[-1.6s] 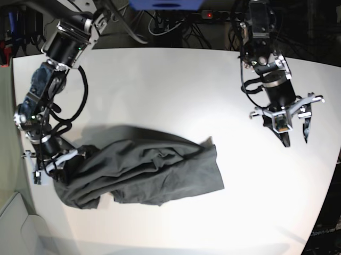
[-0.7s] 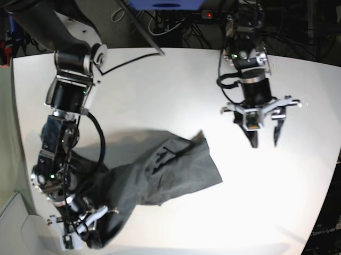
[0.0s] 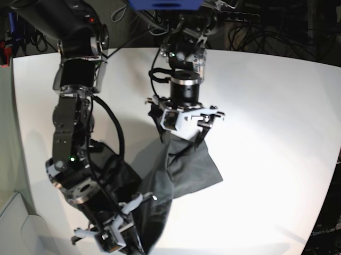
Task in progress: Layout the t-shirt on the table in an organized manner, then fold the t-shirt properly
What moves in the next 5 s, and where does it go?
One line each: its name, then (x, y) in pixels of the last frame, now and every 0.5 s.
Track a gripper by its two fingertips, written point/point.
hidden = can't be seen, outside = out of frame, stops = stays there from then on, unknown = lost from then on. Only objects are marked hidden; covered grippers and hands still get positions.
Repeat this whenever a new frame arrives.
dark grey t-shirt: (147, 186) (147, 187) (147, 188) (160, 189) (173, 184) (176, 177) (177, 177) (178, 177) (178, 177) (178, 177) (181, 172)
robot's left gripper: (195, 148)/(169, 142) (188, 169)/(164, 161) (177, 184)/(176, 184) (225, 201)/(224, 201) (237, 207)/(236, 207) (234, 218)/(220, 213) (236, 213)/(222, 205) (220, 181)/(205, 172) (225, 174)/(210, 167) (222, 183)/(206, 176) (209, 184)/(209, 183)
robot's right gripper: (144, 252)/(142, 253) outside (132, 251)/(130, 252) (134, 238)/(132, 239) (134, 217)/(133, 218) (141, 207)/(135, 210) (136, 199)/(122, 206) (142, 175)/(127, 183) (144, 167)/(130, 174) (141, 156)/(127, 164) (137, 150)/(123, 158)

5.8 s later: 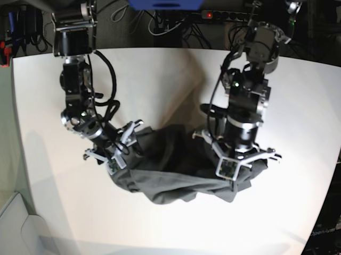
dark grey t-shirt: (184, 165) (191, 161) (193, 158) (194, 157) (194, 157) (193, 156) (190, 153) (187, 150) (190, 146) (200, 140) (211, 134)
robot's left gripper: (230, 182)/(229, 182) (242, 130)/(241, 130) (244, 129)/(243, 129) (245, 130)/(244, 130) (245, 130)/(244, 130) (245, 130)/(244, 130) (248, 135)/(247, 134) (245, 123)/(244, 123) (278, 124)/(277, 124) (307, 112)/(306, 112) (322, 118)/(322, 117)
robot's right gripper: (142, 153)/(127, 161) (145, 149)/(128, 159) (162, 150)/(146, 160) (151, 160)/(135, 169) (150, 161)/(135, 169) (150, 163)/(142, 167) (129, 176)/(127, 176) (109, 132)/(108, 133) (147, 94)/(146, 95) (193, 60)/(192, 61) (208, 39)/(202, 46)

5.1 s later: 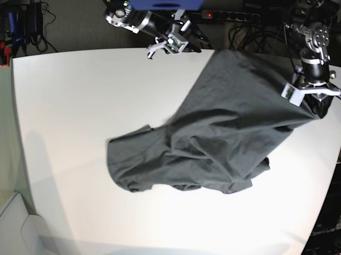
dark grey t-shirt: (213, 133) (213, 132) (213, 132) (212, 132) (211, 132) (207, 132) (198, 131) stops
robot's left gripper: (323, 117)/(322, 117) (328, 118)/(314, 107) (326, 121)/(308, 107) (295, 122)/(272, 109) (294, 102)/(276, 85) (299, 102)/(282, 83) (291, 112)/(274, 91) (307, 124)/(285, 109) (327, 116)/(304, 105) (255, 148)/(232, 137) (205, 119)/(200, 116)
robot's right gripper: (208, 38)/(202, 47) (209, 39)/(202, 48) (158, 105)/(148, 112) (140, 156)/(132, 162) (140, 166)/(132, 171) (121, 158)/(117, 159) (84, 150)/(79, 150) (48, 162)/(44, 161) (98, 175)/(93, 175) (118, 167)/(113, 168) (107, 163)/(102, 165)

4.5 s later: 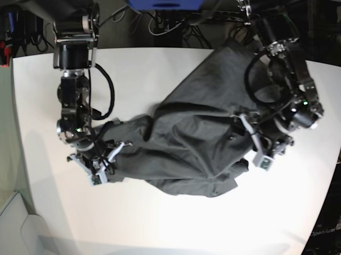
dark grey t-shirt: (196, 130) (196, 130) (201, 130) (212, 129) (209, 127) (212, 126) (212, 126) (196, 133) (194, 132) (192, 131) (189, 129)
robot's left gripper: (255, 148)/(232, 137) (205, 119)/(200, 116) (235, 105)/(234, 104) (270, 111)/(270, 111) (265, 116)/(264, 116) (281, 125)/(280, 125) (276, 120)/(275, 119) (273, 124)/(255, 116) (271, 127)/(253, 120) (305, 133)/(287, 130) (314, 136)/(289, 131)
robot's right gripper: (118, 167)/(113, 168) (107, 163)/(102, 165) (109, 155)/(105, 156) (127, 126)/(123, 128) (116, 162)/(111, 164) (176, 165)/(172, 168) (182, 156)/(178, 159) (132, 176)/(127, 178) (102, 202)/(97, 202) (119, 164)/(114, 165) (105, 128)/(101, 128)

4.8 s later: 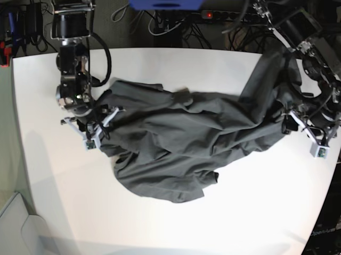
dark grey t-shirt: (193, 130) (184, 127) (166, 124) (163, 123) (165, 124) (169, 125) (173, 128) (177, 132) (181, 135) stops
robot's left gripper: (307, 134)/(286, 130) (307, 127)/(284, 123) (291, 120)/(270, 117) (285, 126)/(263, 122) (274, 127)/(255, 126) (278, 156)/(278, 156) (289, 203)/(288, 203) (291, 195)/(280, 194) (299, 166)/(274, 159) (300, 82)/(275, 75) (292, 80)/(270, 77)
robot's right gripper: (109, 131)/(104, 132) (84, 128)/(81, 128) (52, 113)/(49, 113) (78, 126)/(74, 126) (105, 112)/(102, 112) (105, 111)/(102, 112) (104, 112)/(100, 112) (100, 112)/(96, 113) (102, 107)/(98, 108) (95, 108)/(84, 111) (79, 109)/(68, 111)

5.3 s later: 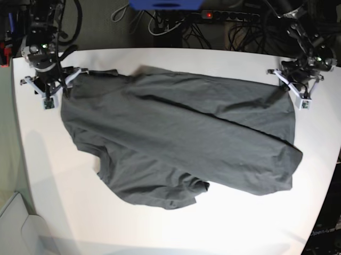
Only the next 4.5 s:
dark grey t-shirt: (180, 134) (180, 133) (182, 132) (188, 149) (193, 183) (191, 215) (175, 212) (163, 208) (161, 205) (148, 223)
robot's left gripper: (281, 84)/(280, 84) (291, 91)/(289, 91) (291, 90)/(290, 90) (320, 128)/(319, 128) outside outside outside (338, 246)/(336, 246) outside outside
robot's right gripper: (70, 97)/(59, 98) (79, 82)/(64, 84) (99, 88)/(87, 90) (79, 107)/(77, 107) (56, 176)/(54, 176) outside outside outside outside outside

